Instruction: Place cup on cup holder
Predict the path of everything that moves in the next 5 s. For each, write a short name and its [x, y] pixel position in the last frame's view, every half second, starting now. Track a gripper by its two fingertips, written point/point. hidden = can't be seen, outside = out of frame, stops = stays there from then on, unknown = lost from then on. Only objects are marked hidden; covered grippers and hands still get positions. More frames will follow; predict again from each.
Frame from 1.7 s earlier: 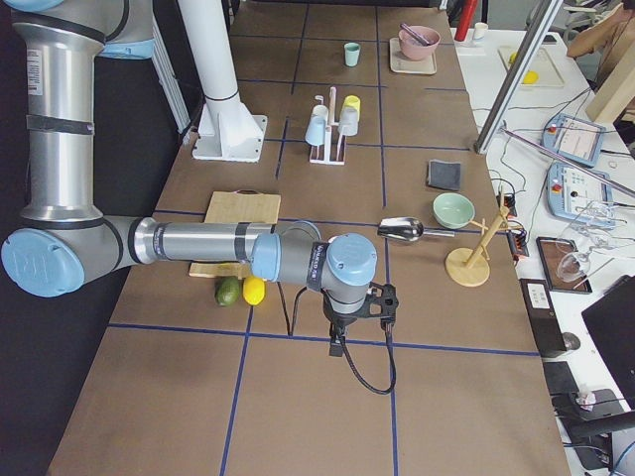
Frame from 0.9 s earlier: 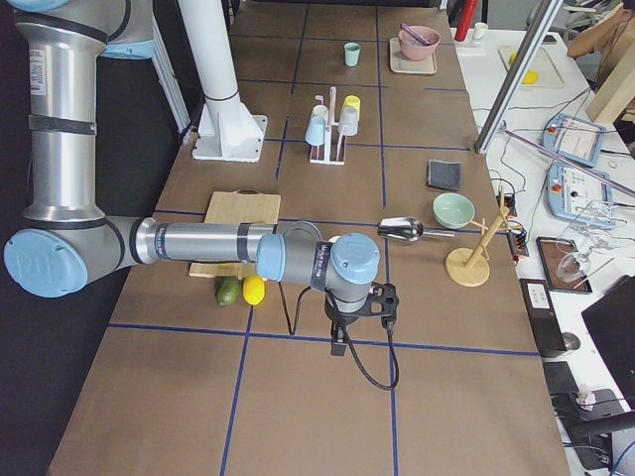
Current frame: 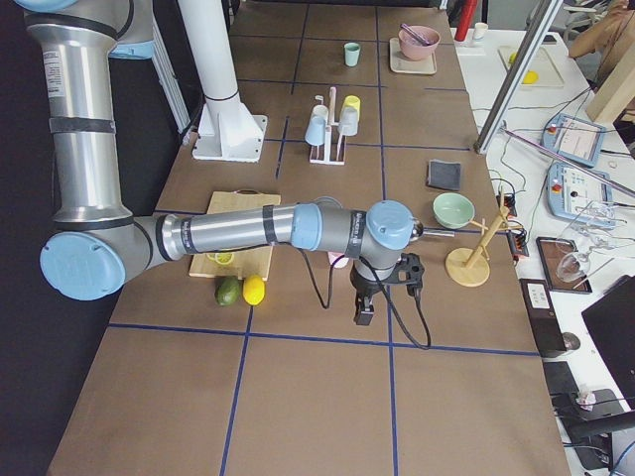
robot's left gripper: outside outside/[364, 0] [367, 19]/[363, 28] [363, 33]/[359, 42] [364, 41]/[359, 50] [368, 45]/[364, 55] [363, 50]/[359, 60] [357, 54]/[353, 64] [353, 54]/[350, 65] [350, 52]/[346, 63] [346, 52]/[343, 63]
robot's right gripper: [358, 286]/[359, 320] [387, 257]/[388, 288] [396, 243]/[396, 272] [392, 239]/[391, 266] [377, 237]/[375, 262] [367, 241]/[365, 266] [359, 242]/[357, 266] [353, 242]/[351, 266] [345, 243]/[343, 266] [341, 243]/[338, 267] [335, 246]/[333, 270]

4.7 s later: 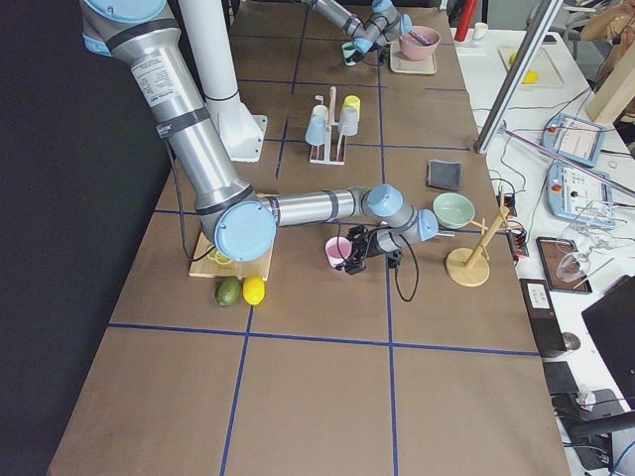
pink cup: [338, 252] [339, 250] [340, 249] [343, 245] [358, 227] [371, 211] [382, 199] [391, 191] [400, 183] [409, 175] [415, 160]
mint green cup: [350, 54] [351, 52] [352, 50] [354, 47] [366, 40] [376, 37] [382, 39] [374, 36] [367, 33] [360, 30] [344, 39]
robot's left gripper: [348, 52]/[345, 63] [346, 52]/[342, 63] [343, 54]/[341, 63] [350, 49]/[347, 56] [364, 41]/[360, 47] [377, 45]/[370, 49] [382, 46]/[372, 50] [386, 44]/[374, 48] [376, 43]/[362, 45] [368, 38]/[352, 40] [357, 46]/[340, 50]
robot's right gripper: [339, 244]/[336, 268] [334, 246]/[332, 270] [331, 249]/[330, 267] [342, 245]/[341, 263] [359, 232]/[361, 250] [374, 208]/[378, 226] [387, 195]/[392, 212] [397, 178]/[406, 195] [402, 170]/[413, 186] [409, 163]/[424, 175] [415, 150]/[433, 159]

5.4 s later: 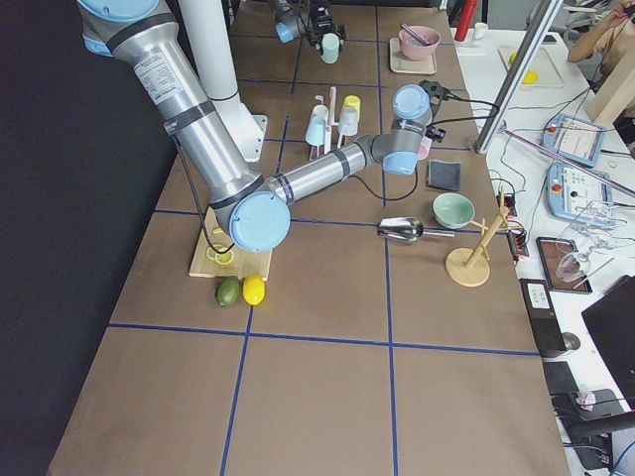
pink cup: [419, 147] [408, 120] [396, 100] [382, 103] hidden hidden hidden [346, 121] [345, 123] stops
mint green cup: [330, 48] [320, 60] [315, 72] [318, 79] [320, 81] [321, 83] [322, 85] [323, 87] [321, 94] [320, 100] [319, 104]
robot's left gripper: [339, 55]/[322, 58] [320, 70]/[304, 72] [324, 77]/[309, 80] [328, 83]/[313, 87] [329, 86]/[314, 90] [332, 88]/[318, 92] [334, 93]/[319, 97] [334, 92]/[319, 96] [333, 94]/[318, 98] [335, 92]/[315, 97] [335, 87]/[315, 92]
robot's right gripper: [415, 130]/[433, 138] [403, 103]/[420, 112] [392, 81]/[409, 92] [381, 84]/[397, 94] [366, 87]/[383, 93] [347, 90]/[364, 95] [341, 96]/[358, 101] [336, 98]/[353, 103] [335, 100]/[352, 105] [334, 101]/[358, 107] [343, 96]/[367, 104]

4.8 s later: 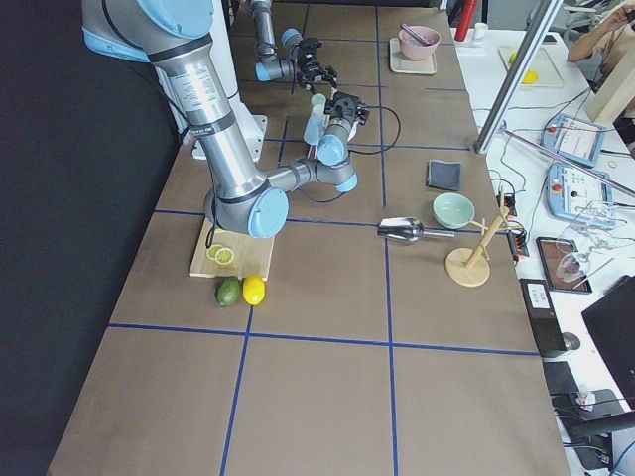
robot's left gripper: [334, 90]/[314, 96] [342, 77]/[321, 83] [365, 66]/[346, 75] [393, 54]/[377, 63] [385, 44]/[373, 55] [373, 43]/[364, 55] [370, 30]/[367, 39] [364, 7]/[364, 15] outside/[361, 0] outside outside
robot's right gripper: [339, 98]/[362, 105] [358, 93]/[381, 103] [383, 91]/[405, 105] [396, 100]/[414, 117] [401, 124]/[413, 144] [401, 154]/[414, 174] [403, 188]/[419, 210] [401, 235]/[413, 263] [381, 281]/[386, 315] [342, 312]/[343, 348] [335, 321]/[334, 358]

